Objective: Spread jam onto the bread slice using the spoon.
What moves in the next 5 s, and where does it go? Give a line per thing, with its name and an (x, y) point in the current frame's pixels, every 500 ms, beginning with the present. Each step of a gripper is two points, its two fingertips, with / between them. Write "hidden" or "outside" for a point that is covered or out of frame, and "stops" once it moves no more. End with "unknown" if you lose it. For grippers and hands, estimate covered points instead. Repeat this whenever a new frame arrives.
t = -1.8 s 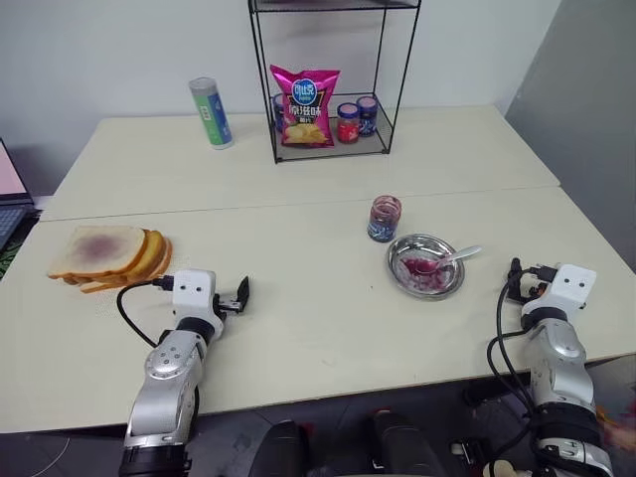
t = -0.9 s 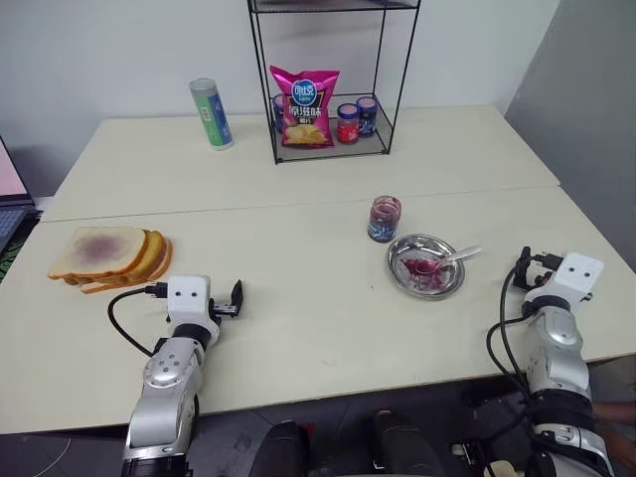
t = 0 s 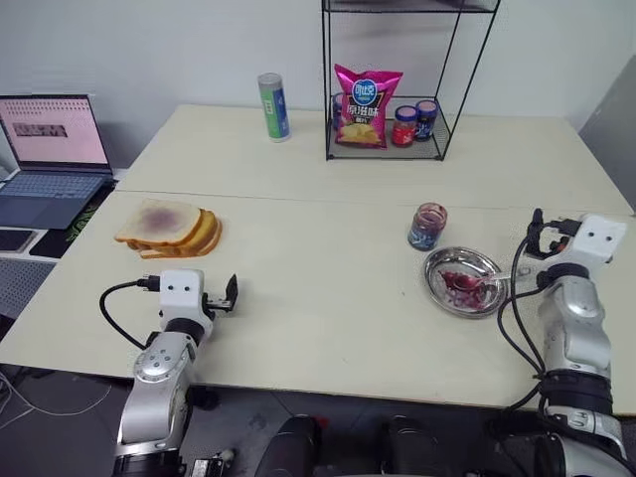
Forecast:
white bread slice: (160, 223) (136, 233) (125, 237) (129, 234) (140, 236) (206, 236) (272, 236) (324, 252) stops
metal spoon: (488, 279) (469, 271) (462, 266) (468, 265) (467, 265) (466, 265) (465, 265) (467, 265) stops
left gripper: (235, 274)/(179, 273) (172, 246)/(111, 248) (143, 230)/(82, 232) (159, 233)/(105, 233) (174, 239)/(126, 237) (225, 244)/(192, 238) (276, 249)/(257, 239) (324, 274)/(305, 252) (322, 274)/(302, 246) (320, 274)/(299, 240) (345, 286)/(318, 253)
right gripper: (539, 209)/(593, 220) (447, 159)/(496, 148) (355, 183)/(388, 152) (298, 264)/(314, 223) (300, 260)/(317, 221) (312, 255)/(332, 218) (324, 250)/(347, 215) (338, 252)/(365, 220) (361, 246)/(391, 222) (384, 240)/(416, 223) (480, 238)/(496, 229)

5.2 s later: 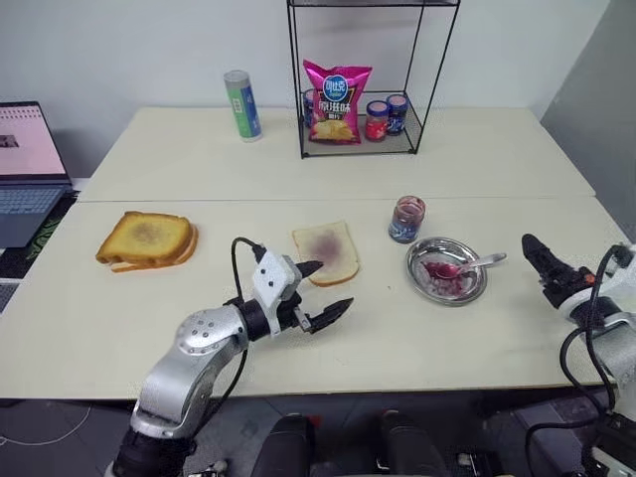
metal spoon: (469, 265) (469, 265) (469, 264) (468, 261) (464, 232) (440, 175) (420, 190) (413, 207) (428, 192) (434, 181) (392, 162)
left gripper: (354, 298)/(324, 263) (356, 316)/(323, 282) (358, 318)/(325, 281) (360, 319)/(328, 279) (356, 308)/(322, 271) (349, 284)/(313, 252) (344, 273)/(307, 244) (347, 272)/(310, 241) (350, 272)/(313, 241) (350, 271)/(314, 240) (321, 287)/(283, 260)
right gripper: (524, 244)/(526, 235) (489, 254)/(487, 243) (486, 251)/(484, 242) (488, 249)/(487, 243) (484, 216)/(483, 209) (455, 154)/(454, 147) (420, 171)/(418, 166) (412, 191)/(411, 186) (440, 175)/(439, 168) (452, 164)/(452, 157) (411, 137)/(410, 130)

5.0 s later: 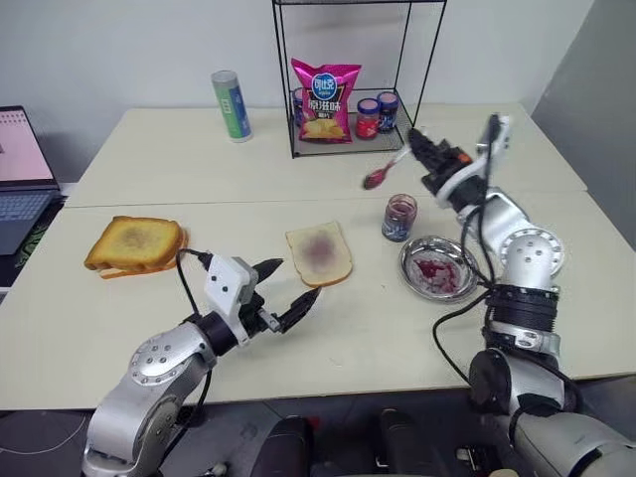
metal spoon: (392, 162) (320, 218) (322, 220) (325, 211) (325, 215) (335, 220) (342, 215) (336, 221) (340, 236) (353, 233) (366, 230)
left gripper: (321, 287)/(283, 260) (300, 299)/(256, 276) (301, 296)/(258, 272) (303, 292)/(261, 267) (304, 290)/(262, 264) (305, 288)/(262, 262) (304, 288)/(262, 261) (304, 293)/(263, 268) (308, 290)/(266, 264) (315, 288)/(277, 260) (323, 286)/(287, 256)
right gripper: (411, 137)/(410, 130) (310, 199)/(309, 194) (313, 202)/(314, 197) (321, 191)/(321, 186) (327, 191)/(326, 186) (343, 200)/(342, 194) (353, 196)/(352, 190) (347, 202)/(346, 196) (350, 221)/(349, 215) (366, 222)/(365, 216) (382, 224)/(381, 218)

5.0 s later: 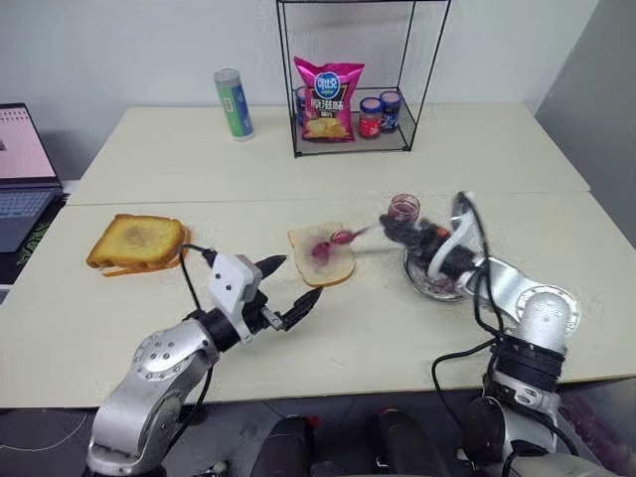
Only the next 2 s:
metal spoon: (366, 230) (422, 230) (467, 248) (480, 263) (469, 263)
left gripper: (323, 286)/(287, 256) (339, 295)/(312, 256) (352, 308)/(333, 262) (350, 313)/(332, 266) (317, 295)/(294, 254)
right gripper: (382, 224)/(381, 218) (440, 223)/(439, 217) (485, 243)/(484, 237) (500, 254)/(502, 246) (454, 243)/(473, 229)

